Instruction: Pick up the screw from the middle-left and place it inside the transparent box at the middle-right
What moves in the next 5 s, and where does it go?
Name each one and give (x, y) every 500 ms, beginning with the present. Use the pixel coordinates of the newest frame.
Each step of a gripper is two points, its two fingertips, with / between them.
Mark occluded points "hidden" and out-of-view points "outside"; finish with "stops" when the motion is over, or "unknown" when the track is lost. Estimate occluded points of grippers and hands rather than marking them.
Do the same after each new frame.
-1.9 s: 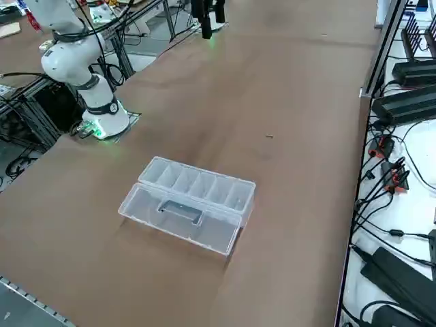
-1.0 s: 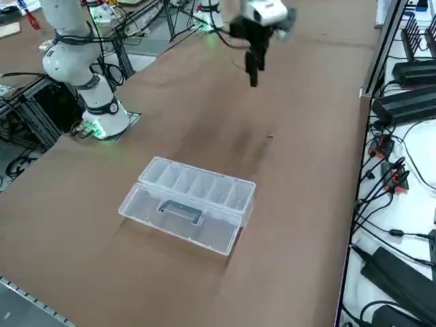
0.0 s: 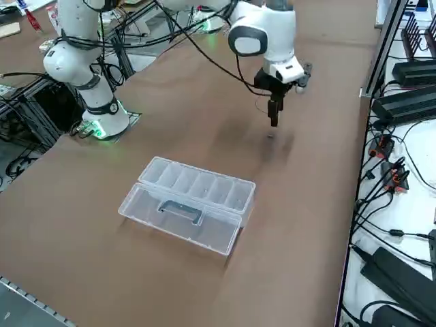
gripper: (274, 125)/(280, 110) (277, 130)/(283, 115) (277, 134)/(282, 120) (274, 141)/(279, 128) (273, 141)/(278, 129) (270, 142)/(275, 130) (268, 143)/(273, 132) stops

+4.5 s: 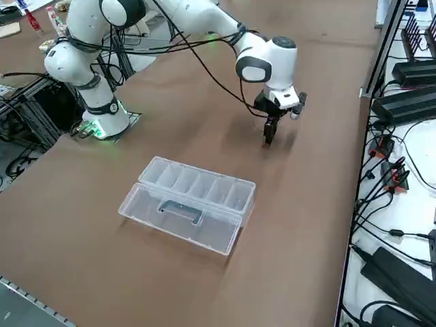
gripper: (268, 143)/(273, 132) (268, 143)/(273, 133) (270, 141)/(273, 135) (271, 139)/(272, 136) (271, 138)/(272, 136) (271, 137)/(272, 136) (277, 132)/(277, 132) (270, 121)/(271, 120) (247, 129)/(248, 128) (224, 156)/(225, 154) (215, 173)/(215, 171)

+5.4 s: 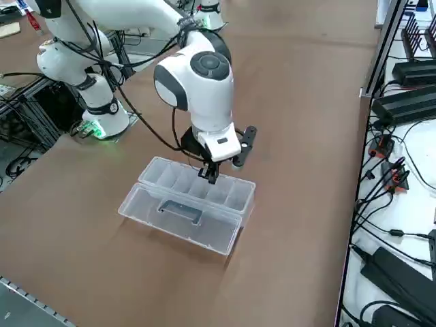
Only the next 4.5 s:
gripper: (213, 180)/(214, 178) (211, 186)/(214, 179) (207, 190)/(215, 171) (211, 172)/(221, 148) (218, 119)/(229, 96) (210, 78)/(222, 58) (208, 45)/(220, 28) (197, 34)/(211, 19) stops

